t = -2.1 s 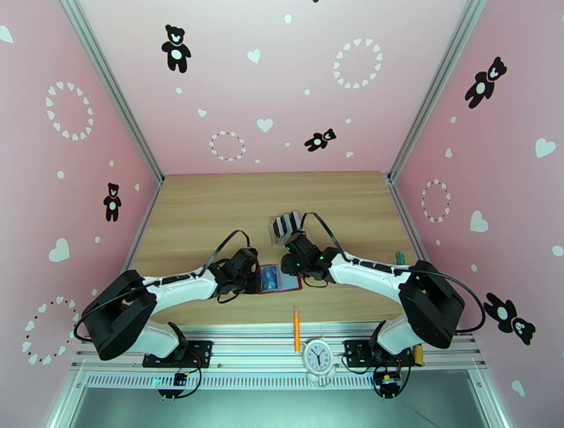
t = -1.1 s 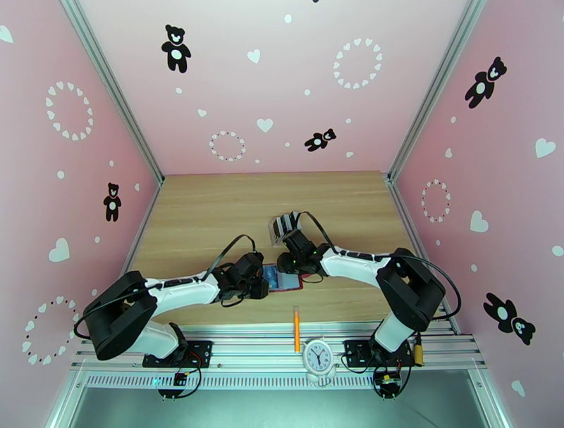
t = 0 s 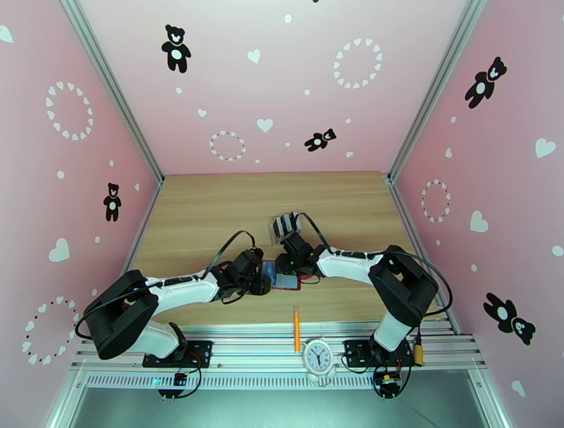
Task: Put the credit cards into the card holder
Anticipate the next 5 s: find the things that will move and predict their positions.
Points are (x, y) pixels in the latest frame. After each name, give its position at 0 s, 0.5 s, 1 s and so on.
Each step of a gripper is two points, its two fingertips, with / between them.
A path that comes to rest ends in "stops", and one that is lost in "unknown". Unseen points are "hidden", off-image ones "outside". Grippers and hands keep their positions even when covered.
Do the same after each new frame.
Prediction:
left gripper: (271, 286)/(271, 280) (272, 287)/(272, 281) (273, 288)/(273, 282) (268, 287)/(268, 281) (263, 285)/(263, 279) (260, 271)/(260, 265) (264, 246)/(264, 240) (271, 234)/(271, 228) (273, 232)/(273, 227) stops
right gripper: (276, 269)/(276, 262) (272, 269)/(272, 263) (269, 269)/(269, 262) (270, 265)/(270, 259) (273, 264)/(273, 258) (276, 264)/(276, 258) (285, 252)/(285, 246) (296, 237)/(296, 230) (297, 223)/(297, 216) (292, 218)/(292, 211) (289, 223)/(288, 216)

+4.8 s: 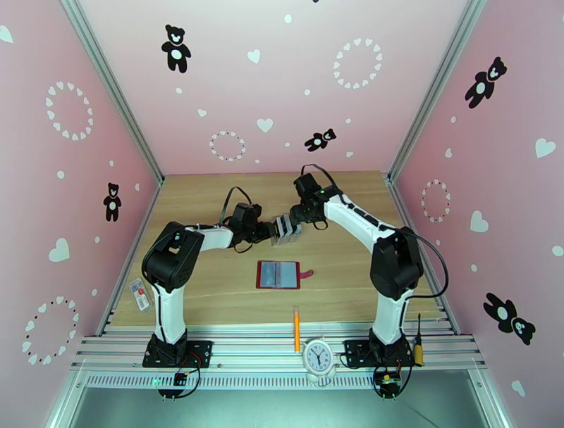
right gripper: (292, 221)/(291, 214) (285, 226)/(283, 219) (290, 229)/(285, 223) (290, 228)/(287, 223) (290, 227)/(287, 222) (289, 225)/(287, 221) (289, 224)/(286, 219) (288, 222)/(285, 218) (290, 219)/(288, 215) (294, 218)/(294, 214) (299, 238)/(299, 233)

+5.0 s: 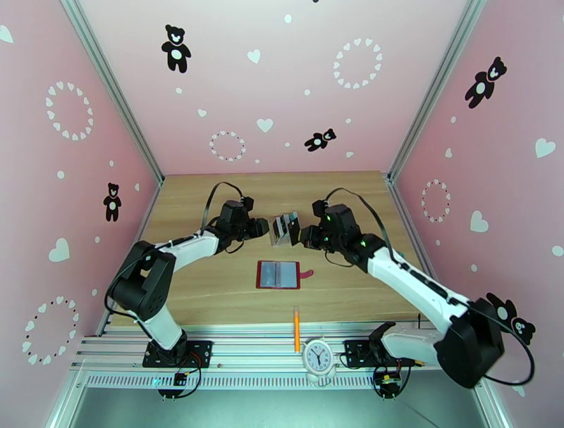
black credit card: (294, 232) (291, 245) (287, 258) (284, 267) (283, 271) (281, 274) (279, 273) stops
left gripper: (268, 230)/(268, 224) (266, 247)/(266, 241) (265, 264)/(265, 258) (263, 274)/(263, 268) stops
right gripper: (299, 238)/(299, 233) (295, 251)/(295, 247) (292, 264)/(292, 260) (290, 273)/(290, 270) (288, 276)/(288, 273) (287, 279)/(287, 276) (285, 278)/(285, 274) (283, 278)/(283, 274) (281, 275)/(281, 269) (278, 276)/(277, 269) (275, 278)/(274, 271)

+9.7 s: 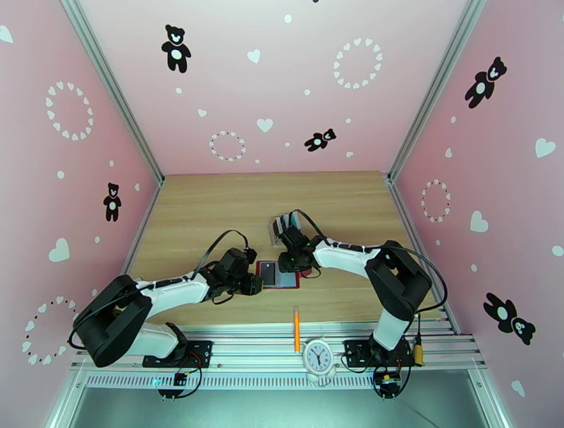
left gripper: (262, 287)/(262, 281) (264, 287)/(264, 281) (266, 286)/(266, 280) (267, 286)/(267, 280) (268, 286)/(268, 279) (269, 284)/(269, 278) (270, 284)/(270, 277) (264, 283)/(264, 276) (262, 272)/(262, 266) (266, 256)/(266, 250) (270, 240)/(270, 234)
right gripper: (280, 269)/(279, 262) (277, 269)/(276, 263) (273, 269)/(273, 263) (270, 269)/(269, 263) (268, 268)/(267, 262) (266, 267)/(266, 261) (266, 264)/(266, 257) (270, 261)/(270, 254) (279, 259)/(279, 252) (288, 253)/(288, 246) (297, 246)/(297, 239)

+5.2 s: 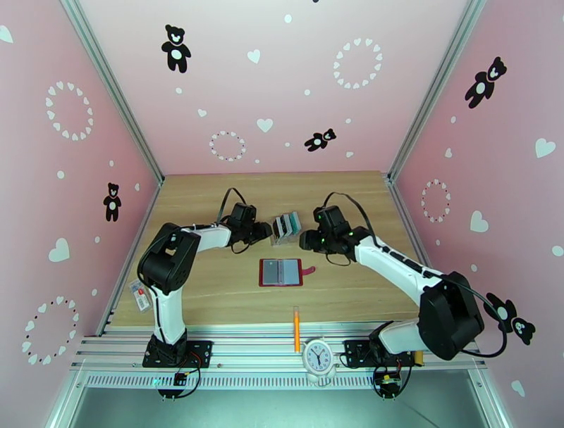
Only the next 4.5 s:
right gripper: (300, 244)/(300, 237) (299, 229)/(299, 222) (295, 219)/(294, 212) (294, 221)/(293, 214) (292, 224)/(291, 217) (291, 226)/(289, 219) (289, 227)/(286, 220) (291, 224)/(287, 218) (289, 224)/(284, 218) (286, 225)/(284, 218)

